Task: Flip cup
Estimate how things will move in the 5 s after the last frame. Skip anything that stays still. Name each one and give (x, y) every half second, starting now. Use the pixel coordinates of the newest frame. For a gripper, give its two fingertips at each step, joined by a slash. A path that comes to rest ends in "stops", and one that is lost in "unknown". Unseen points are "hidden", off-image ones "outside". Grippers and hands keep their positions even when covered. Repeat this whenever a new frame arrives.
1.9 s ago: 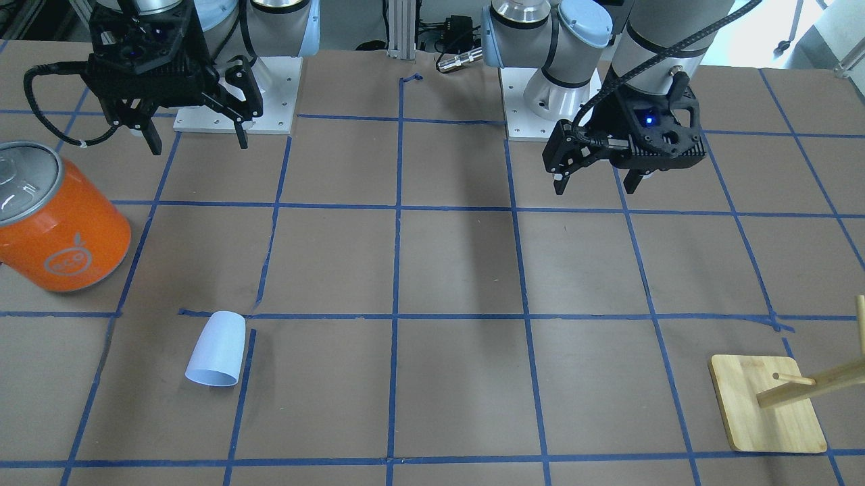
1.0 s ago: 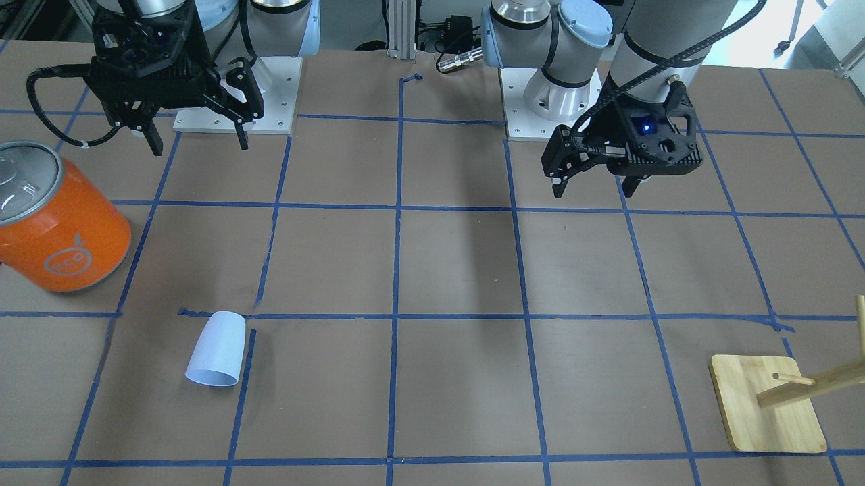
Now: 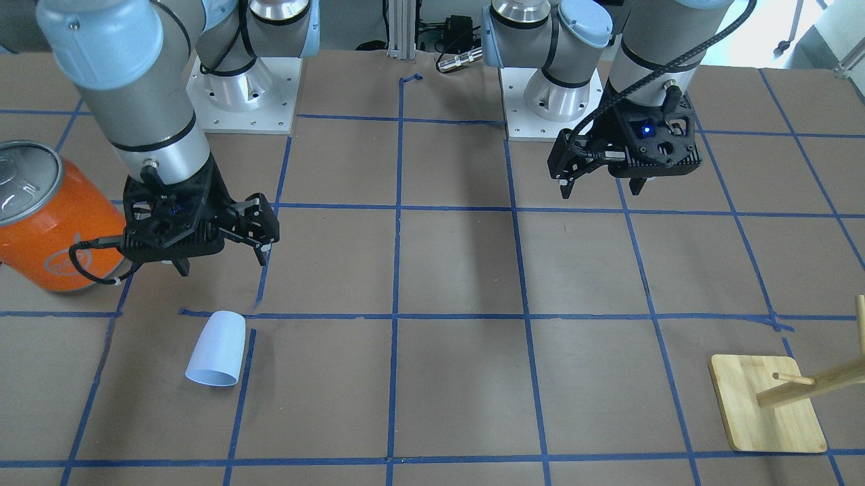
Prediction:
light blue cup: (218, 348) (218, 348) (218, 348) (218, 348) (218, 348) (218, 348) (218, 348) (218, 348) (218, 348) (218, 348) (254, 344)
robot's left gripper: (629, 191)/(566, 195) (629, 190)/(566, 194) (631, 189)/(568, 193) (630, 189)/(567, 193) (638, 184)/(574, 188) (640, 180)/(576, 185) (644, 178)/(579, 183) (643, 178)/(578, 181) (637, 179)/(573, 181) (639, 185)/(576, 186) (633, 185)/(571, 187)
robot's right gripper: (260, 259)/(190, 268) (233, 313)/(168, 318) (234, 335)/(172, 339) (235, 346)/(174, 349) (235, 348)/(175, 351) (237, 353)/(178, 356) (236, 356)/(181, 357) (238, 367)/(185, 363) (240, 371)/(191, 366) (231, 371)/(208, 370) (247, 373)/(229, 374)

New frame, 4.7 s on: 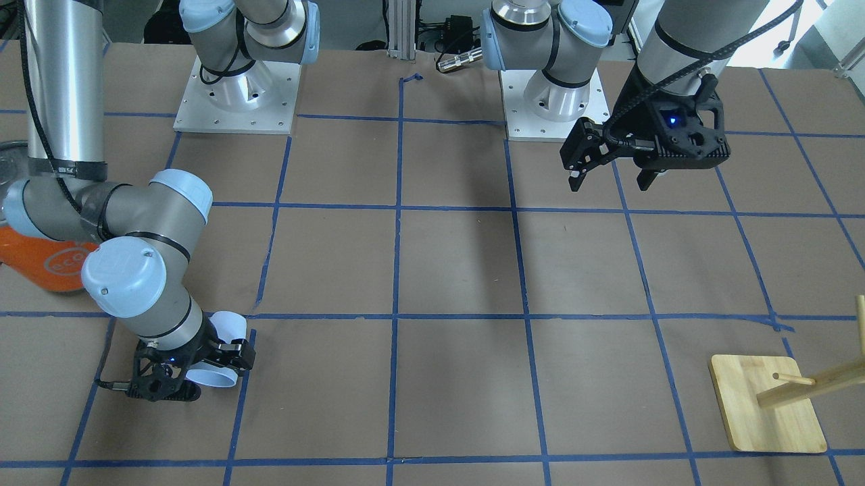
light blue cup: (218, 348) (280, 341) (343, 334) (378, 327) (403, 321) (409, 320) (415, 319) (419, 318) (420, 313) stops
robot's left gripper: (637, 186)/(574, 187) (630, 185)/(568, 187) (634, 181)/(571, 184) (638, 180)/(575, 183) (638, 180)/(575, 183) (638, 182)/(575, 184) (636, 182)/(574, 184) (640, 181)/(578, 185) (644, 183)/(582, 188) (639, 198)/(579, 203) (585, 262)/(533, 263)
robot's right gripper: (230, 372)/(211, 371) (284, 367)/(265, 371) (362, 341)/(347, 351) (404, 326)/(395, 339) (427, 320)/(424, 335) (439, 314)/(440, 329) (439, 314)/(440, 328) (436, 299)/(439, 336) (440, 289)/(442, 333) (417, 281)/(405, 329) (366, 272)/(322, 318)

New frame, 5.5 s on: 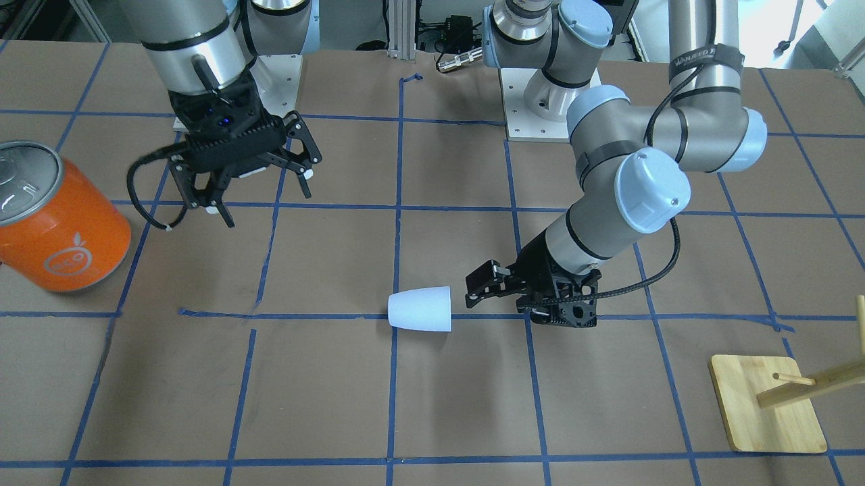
light blue cup: (420, 309) (420, 309) (420, 311) (425, 313) (444, 319) (465, 324) (525, 347) (585, 369) hidden hidden hidden
robot's left gripper: (516, 306)/(469, 302) (468, 317)/(423, 312) (449, 311)/(406, 305) (437, 307)/(408, 303) (422, 312)/(413, 312) (450, 325)/(448, 325) (543, 338)/(539, 338) (591, 372)/(588, 371) (598, 382)/(595, 382) (594, 383)/(590, 383) (597, 383)/(584, 382)
robot's right gripper: (305, 195)/(237, 221) (263, 118)/(191, 132) (251, 111)/(178, 120) (237, 108)/(165, 113) (229, 107)/(156, 111) (223, 115)/(147, 122) (224, 121)/(149, 127) (223, 122)/(149, 128) (220, 133)/(144, 140) (224, 138)/(150, 146) (229, 150)/(157, 157)

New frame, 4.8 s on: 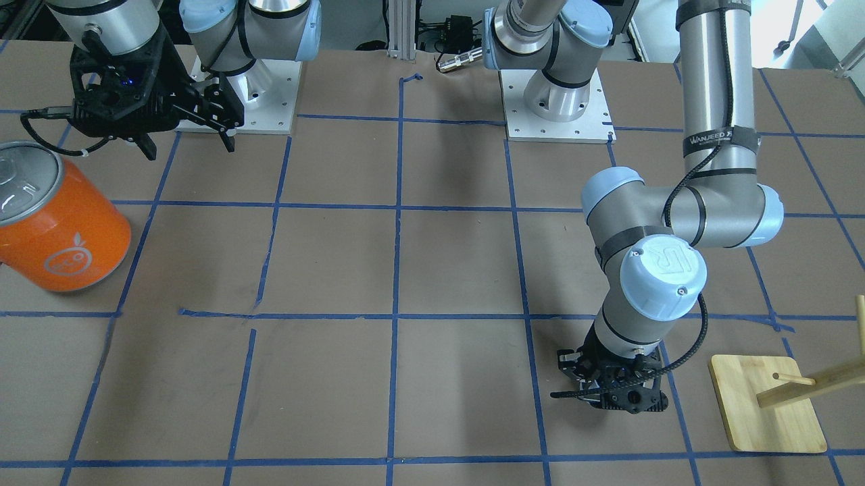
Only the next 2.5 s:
robot's left gripper: (594, 384)/(588, 383) (618, 371)/(571, 370) (655, 301)/(590, 304) (665, 211)/(595, 213) (650, 189)/(581, 188) (639, 183)/(572, 182)
robot's right gripper: (230, 148)/(158, 155) (222, 156)/(154, 162) (202, 159)/(150, 162) (198, 157)/(120, 159) (208, 153)/(131, 157) (212, 149)/(135, 155)

